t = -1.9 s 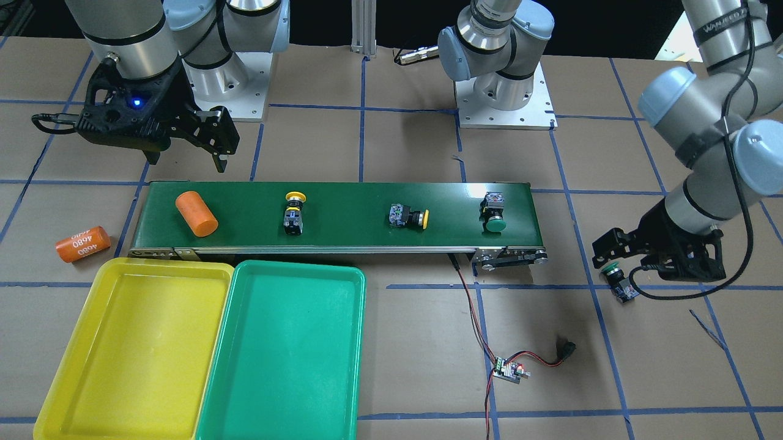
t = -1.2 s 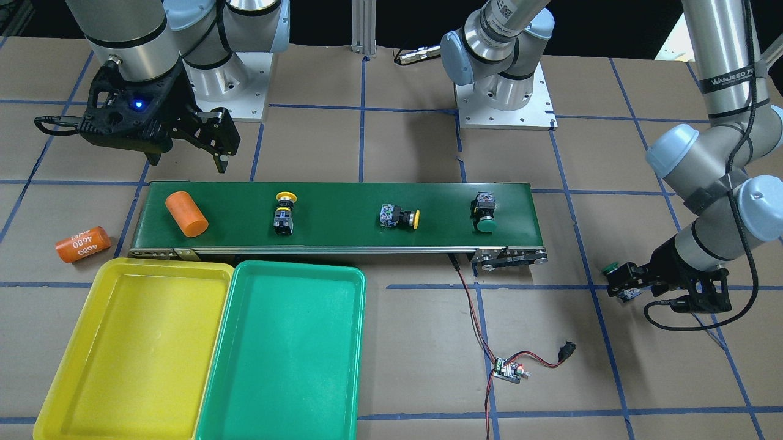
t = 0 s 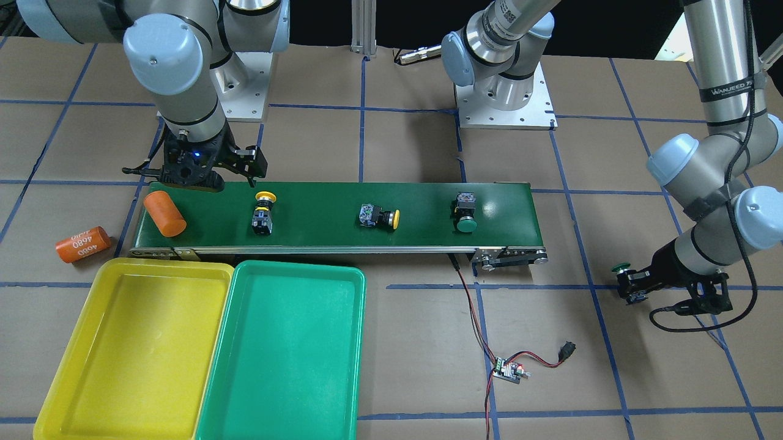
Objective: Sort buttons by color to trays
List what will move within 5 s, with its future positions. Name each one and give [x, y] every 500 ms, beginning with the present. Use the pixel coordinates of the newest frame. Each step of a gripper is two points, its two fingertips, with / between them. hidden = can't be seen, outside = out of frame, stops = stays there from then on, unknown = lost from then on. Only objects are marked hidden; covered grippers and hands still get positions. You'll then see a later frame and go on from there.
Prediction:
plain orange cylinder: [164, 213] [157, 213] [149, 214] [131, 228] [113, 243] [106, 248] stops
orange cylinder with white print: [82, 244] [82, 244] [82, 244] [77, 243] [73, 242] [70, 236] [69, 227] stops
yellow push button: [263, 213] [256, 213] [249, 213] [243, 214] [237, 215] [201, 243] [144, 288] [110, 314] stops
yellow push button: [378, 218] [372, 218] [365, 218] [358, 218] [350, 218] [343, 218] [335, 218] [327, 218] [318, 218] [310, 218] [302, 218]
green push button: [465, 213] [458, 213] [451, 213] [444, 213] [437, 213] [430, 213] [422, 213] [414, 213] [407, 213] [399, 213] [391, 213]
green push button: [629, 282] [601, 261] [574, 241] [547, 233] [521, 225] [506, 223] [499, 225] [492, 226] [484, 226] [476, 226] [469, 226]
robot's left gripper: [636, 292]/[619, 293] [634, 277]/[619, 284] [583, 243]/[571, 254] [544, 220]/[537, 234] [521, 217]/[518, 233] [520, 212]/[518, 236] [547, 209]/[533, 243] [582, 203]/[542, 221] [568, 192]/[518, 197] [539, 187]/[486, 185] [524, 184]/[471, 180]
robot's right gripper: [252, 182]/[204, 177] [264, 188]/[220, 184] [266, 197]/[222, 193] [264, 202]/[226, 199] [252, 205]/[236, 204] [232, 218]/[216, 217] [169, 272]/[150, 271] [119, 300]/[101, 300] [127, 300]/[92, 301] [137, 280]/[90, 282] [172, 226]/[122, 230]

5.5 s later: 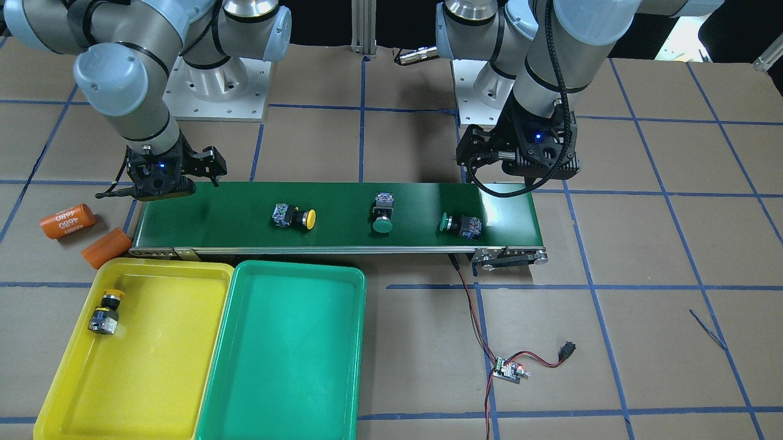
yellow push button: [294, 218] [286, 218] [277, 218] [269, 218] [261, 218] [253, 218] [240, 225] [222, 241] [202, 257] [158, 294] [118, 326]
green push button: [383, 213] [375, 213] [367, 213] [359, 213] [350, 213] [342, 213] [334, 213] [326, 213] [318, 213] [311, 213] [304, 213]
green push button: [461, 226] [452, 226] [444, 226] [437, 226] [428, 226] [420, 226] [412, 226] [404, 226] [396, 226] [389, 226] [382, 226]
robot's right gripper: [216, 184]/[169, 191] [226, 182]/[180, 191] [241, 188]/[195, 200] [244, 185]/[205, 209] [249, 189]/[224, 222] [246, 198]/[228, 229] [245, 205]/[230, 232] [238, 215]/[230, 231] [200, 248]/[189, 265] [132, 302]/[121, 323] [117, 317]/[105, 338]

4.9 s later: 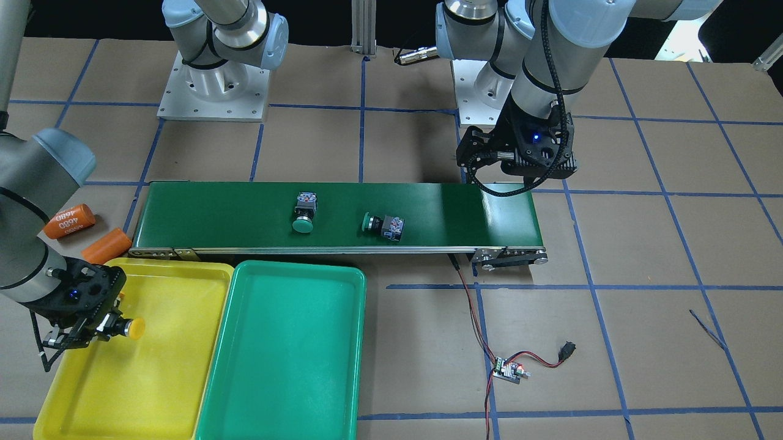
yellow push button: [119, 326] [115, 322] [116, 320] [126, 323] [135, 325] stops
green push button: [305, 213] [297, 213] [289, 213] [280, 213] [271, 213] [263, 213] [255, 213] [248, 213] [242, 214] [235, 215] [228, 240]
green push button: [383, 226] [375, 226] [368, 226] [359, 226] [351, 226] [343, 226] [335, 226] [326, 226] [319, 226] [312, 226] [305, 226]
robot's left gripper: [523, 185]/[470, 181] [522, 184]/[469, 180] [521, 184]/[469, 180] [521, 184]/[469, 180] [530, 180]/[478, 176] [547, 168]/[494, 164] stops
robot's right gripper: [117, 317]/[105, 338] [112, 311]/[102, 332] [108, 308]/[98, 331] [114, 290]/[95, 333] [146, 254]/[113, 295] [191, 224]/[151, 254] [231, 211]/[190, 237] [254, 208]/[213, 228] [258, 207]/[221, 224] [249, 213]/[230, 222] [241, 238]/[219, 249]

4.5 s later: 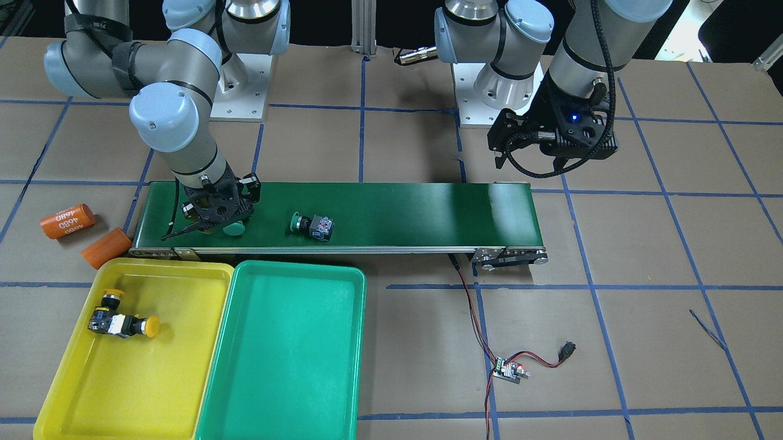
green push button: [235, 215] [227, 242] [248, 278] [272, 315] [279, 326] stops
green push button: [312, 226] [304, 226] [298, 226] [292, 226] [283, 226] [274, 226] [266, 225] [257, 237] [248, 261] [243, 299] [253, 335]
robot's right gripper: [249, 214]/[229, 223] [241, 240]/[219, 251] [257, 274]/[233, 287] [265, 268]/[218, 295] [263, 245]/[217, 272] [271, 210]/[234, 237] [274, 208]/[244, 234] [268, 218]/[251, 232] [256, 251]/[237, 266] [251, 276]/[229, 294] [257, 265]/[218, 295]

